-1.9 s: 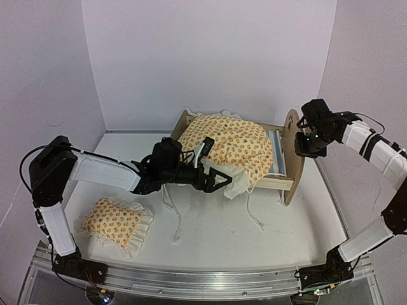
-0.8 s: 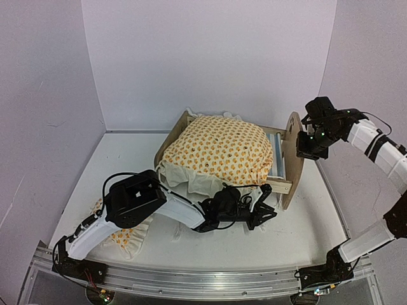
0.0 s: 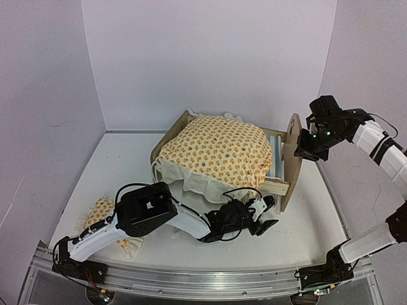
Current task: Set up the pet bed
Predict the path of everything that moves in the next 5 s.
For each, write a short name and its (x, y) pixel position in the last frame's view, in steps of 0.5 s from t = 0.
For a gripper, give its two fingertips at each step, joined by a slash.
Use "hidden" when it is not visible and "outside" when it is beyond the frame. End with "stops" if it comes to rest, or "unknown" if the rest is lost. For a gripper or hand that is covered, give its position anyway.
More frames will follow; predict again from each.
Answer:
robot's left gripper: (267, 206)/(276, 222) (275, 204)/(281, 213) (261, 207)/(268, 219) (265, 204)/(270, 210) (265, 198)/(274, 205) (269, 196)/(273, 199) (263, 209)/(264, 209) (264, 205)/(270, 213) (265, 197)/(276, 209) (269, 202)/(269, 203) (259, 223)/(259, 223)

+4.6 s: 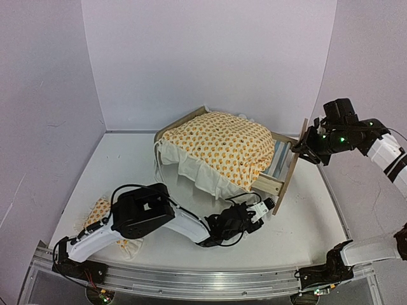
wooden pet bed frame: (231, 156) (231, 159) (230, 162) stops
large orange-patterned ruffled cushion with ties: (218, 151) (218, 156) (219, 162) (219, 166) (220, 166) (220, 165) (222, 162) (223, 159) (224, 158) stops
robot's left gripper: (264, 209)/(264, 209) (261, 223)/(261, 223) (260, 233)/(260, 234) (256, 240)/(256, 241) (253, 237)/(253, 237) (244, 237)/(244, 237) (234, 242)/(234, 242) (237, 238)/(237, 239) (236, 236)/(236, 236) (236, 238)/(236, 239) (235, 240)/(235, 241)
robot's right gripper: (293, 149)/(298, 153) (291, 162)/(296, 165) (291, 165)/(304, 169) (273, 142)/(296, 133) (244, 155)/(267, 146) (259, 152)/(261, 152) (263, 130)/(264, 130) (258, 145)/(277, 131) (259, 196)/(276, 179) (277, 174)/(277, 174) (280, 165)/(280, 165)

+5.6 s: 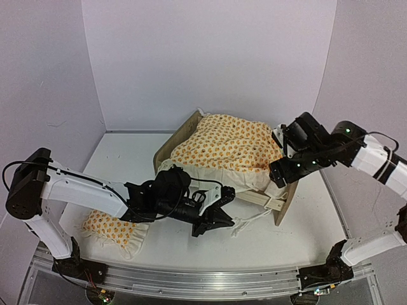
robot's left gripper: (233, 223)/(233, 223) (231, 217)/(231, 218) (226, 213)/(226, 214) (223, 207)/(224, 207) (219, 204)/(219, 205) (219, 211)/(219, 211) (229, 222)/(234, 233) (251, 206)/(257, 216) (237, 207)/(243, 218) (230, 205)/(236, 216) (230, 203)/(237, 214)
robot's right gripper: (271, 178)/(294, 167) (251, 220)/(266, 214) (243, 218)/(257, 210) (227, 238)/(240, 226) (233, 237)/(244, 232) (250, 227)/(250, 227) (279, 209)/(279, 209) (271, 229)/(271, 229) (257, 234)/(271, 233) (252, 234)/(261, 234) (257, 234)/(257, 234)

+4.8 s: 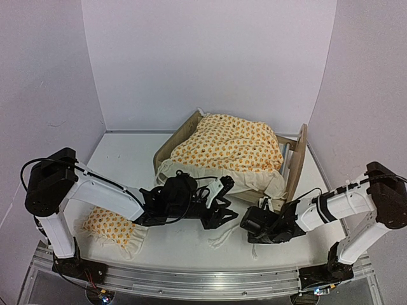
robot's left gripper: (230, 204)/(237, 215) (245, 199)/(253, 208) (265, 205)/(273, 212) (263, 195)/(271, 200) (248, 203)/(259, 211) (260, 196)/(269, 198) (272, 201)/(280, 201) (273, 198)/(279, 198) (267, 198)/(268, 198) (268, 199)/(269, 199) (266, 203)/(266, 203)
robot's right gripper: (255, 233)/(258, 234) (269, 227)/(269, 227) (276, 222)/(277, 222) (277, 219)/(277, 219) (265, 225)/(265, 225) (270, 231)/(270, 231) (272, 228)/(272, 228) (273, 226)/(273, 226) (279, 212)/(279, 212) (273, 199)/(273, 199) (268, 195)/(268, 195)

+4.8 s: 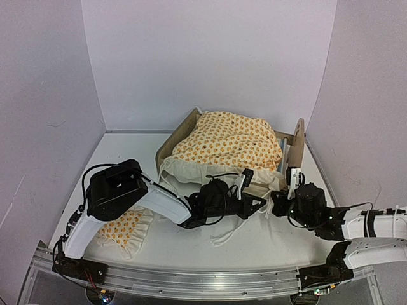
wooden pet bed frame: (231, 161) (224, 159) stops
large orange-patterned ruffled cushion with ties: (225, 149) (219, 147) (216, 146) stops
robot's left gripper: (265, 203)/(265, 203) (259, 208)/(259, 208) (251, 212)/(256, 218) (225, 193)/(228, 202) (236, 185)/(238, 190) (248, 188)/(249, 197) (248, 190)/(248, 191) (245, 186)/(245, 186) (247, 184)/(247, 184) (246, 181)/(246, 181) (270, 159)/(270, 159)
robot's right gripper: (272, 193)/(272, 193) (257, 194)/(257, 194) (249, 192)/(249, 192) (248, 191)/(248, 191) (248, 192)/(248, 192) (248, 192)/(248, 192) (248, 192)/(248, 192) (252, 202)/(263, 201) (237, 215)/(254, 213) (241, 205)/(241, 205) (257, 218)/(257, 218)

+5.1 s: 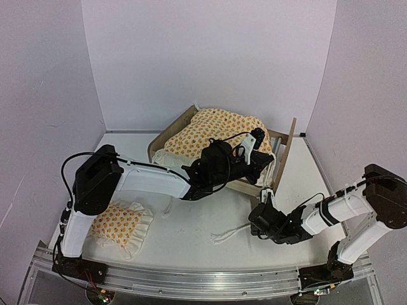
robot's left gripper: (271, 157)/(271, 157) (273, 147)/(273, 147) (252, 162)/(252, 163) (237, 225)/(240, 235) (184, 169)/(204, 179) (207, 175)/(219, 194) (225, 170)/(228, 183) (223, 170)/(223, 171) (206, 181)/(206, 181) (193, 173)/(195, 175) (237, 170)/(245, 196)
robot's right gripper: (258, 219)/(258, 219) (256, 219)/(257, 219) (255, 225)/(267, 224) (265, 180)/(290, 179) (278, 139)/(301, 140) (267, 150)/(292, 144) (268, 152)/(291, 146) (277, 150)/(291, 146) (288, 146)/(288, 146) stops

